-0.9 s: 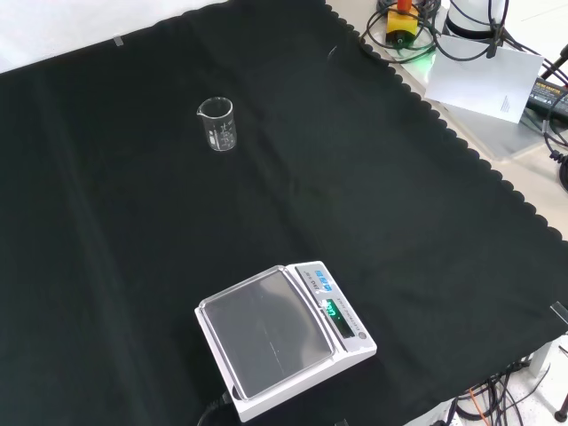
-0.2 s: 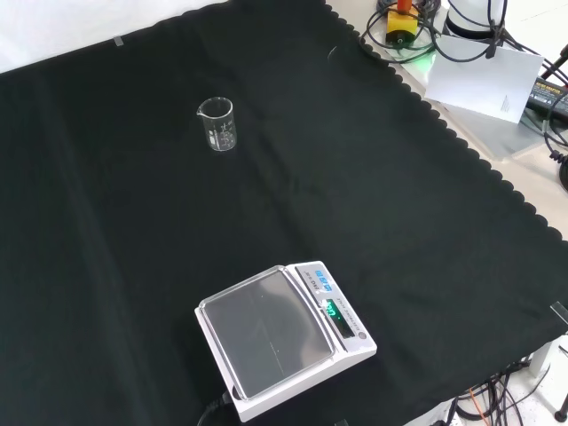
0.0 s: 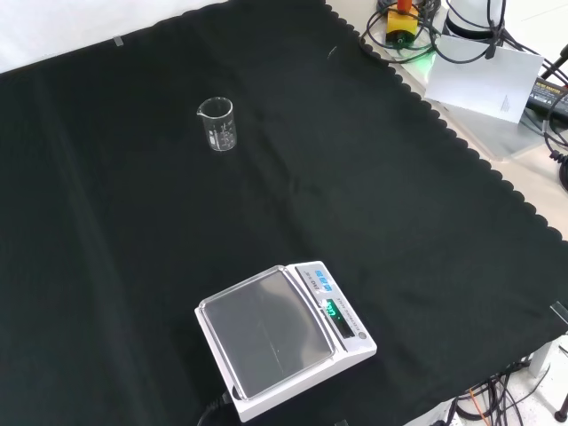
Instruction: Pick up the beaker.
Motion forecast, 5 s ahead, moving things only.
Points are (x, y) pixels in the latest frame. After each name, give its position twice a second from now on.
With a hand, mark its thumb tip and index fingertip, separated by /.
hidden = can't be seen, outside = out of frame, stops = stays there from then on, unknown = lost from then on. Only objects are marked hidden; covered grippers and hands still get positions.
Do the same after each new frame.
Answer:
five-fingered robot hand: outside (285, 11)/(202, 0) (250, 48)/(163, 21) (238, 75)/(155, 52) (237, 97)/(156, 79) (243, 108)/(165, 94) (246, 116)/(170, 104) (247, 123)/(173, 113) (247, 131)/(176, 120) (244, 135)/(188, 124) (240, 137)/(201, 126)

